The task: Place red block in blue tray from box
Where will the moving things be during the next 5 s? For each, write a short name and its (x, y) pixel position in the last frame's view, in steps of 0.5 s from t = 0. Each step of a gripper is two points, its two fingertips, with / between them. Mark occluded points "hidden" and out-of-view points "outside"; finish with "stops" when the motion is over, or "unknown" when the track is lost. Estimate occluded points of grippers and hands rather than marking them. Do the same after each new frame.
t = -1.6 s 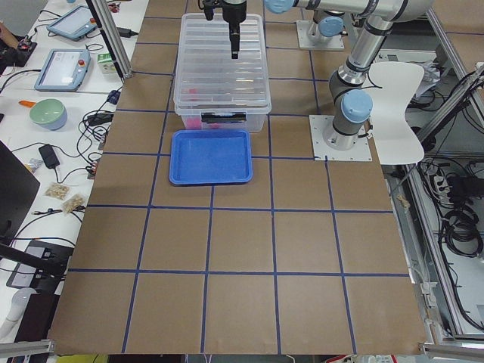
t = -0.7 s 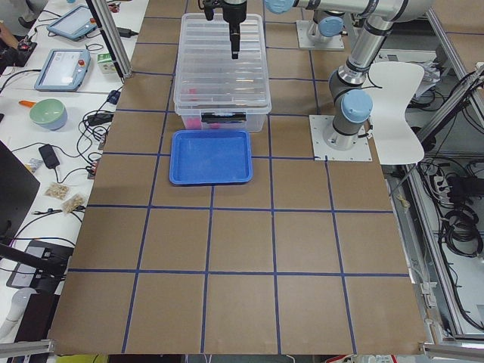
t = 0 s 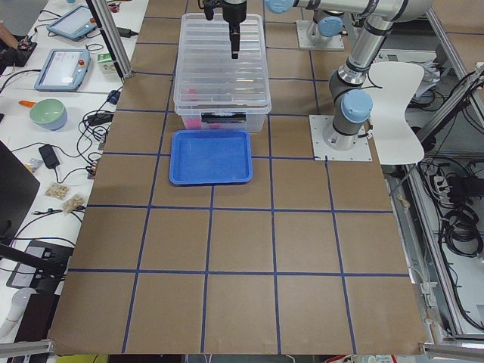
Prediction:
clear plastic box lid: (222, 61) (222, 61) (222, 61) (222, 61) (222, 60) (222, 59) (222, 51) (222, 41) (222, 32) (222, 28) (222, 27)
robot's right gripper: outside outside (238, 7)/outside (230, 18)/(232, 9) (227, 21)/(228, 12) (227, 22)/(228, 12) (226, 16)/(226, 6) (225, 8)/outside (225, 4)/outside outside outside

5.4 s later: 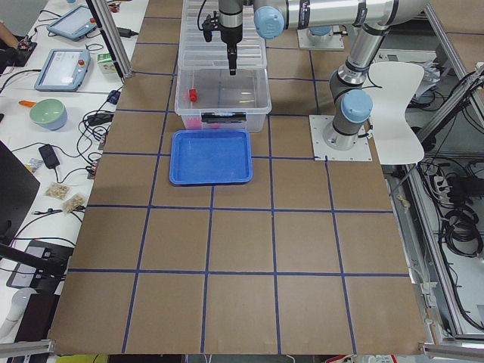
robot's left gripper: (233, 74)/(233, 59) (236, 91)/(235, 77) (234, 97)/(234, 83) (232, 103)/(233, 89) (233, 109)/(233, 95) (234, 113)/(235, 99) (234, 116)/(235, 102) (234, 119)/(235, 106) (234, 118)/(235, 111) (232, 113)/(232, 108) (227, 94)/(228, 88)

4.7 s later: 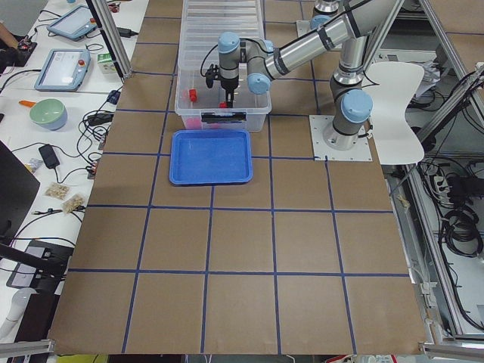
clear plastic box lid: (222, 26) (222, 26) (222, 26) (222, 27) (222, 27) (222, 28) (222, 29) (222, 36) (222, 49) (222, 58) (222, 60)
red block: (225, 105) (218, 113) (211, 121) (210, 130) (214, 141) (219, 151) (220, 157) stops
robot's left gripper: (231, 109)/(231, 104) (225, 89)/(225, 84) (218, 113)/(218, 107) (213, 143)/(214, 136) (216, 155)/(217, 148) (218, 158)/(219, 148) (214, 150)/(216, 132) (223, 105)/(222, 88) (238, 65)/(237, 50) (234, 62)/(234, 47) (231, 61)/(231, 47)
robot's right gripper: outside outside outside outside outside outside outside (229, 5)/outside (227, 11)/(228, 2) (227, 17)/(229, 7) (227, 18)/(229, 9)

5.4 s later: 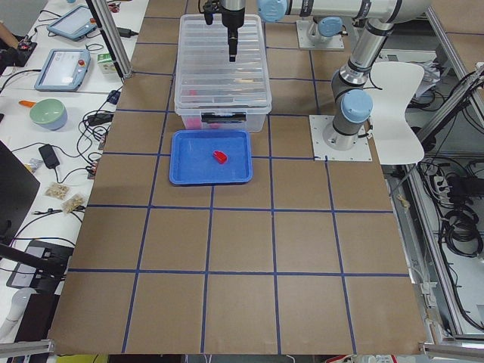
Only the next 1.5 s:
robot's right gripper: (224, 11)/(226, 2) outside outside outside

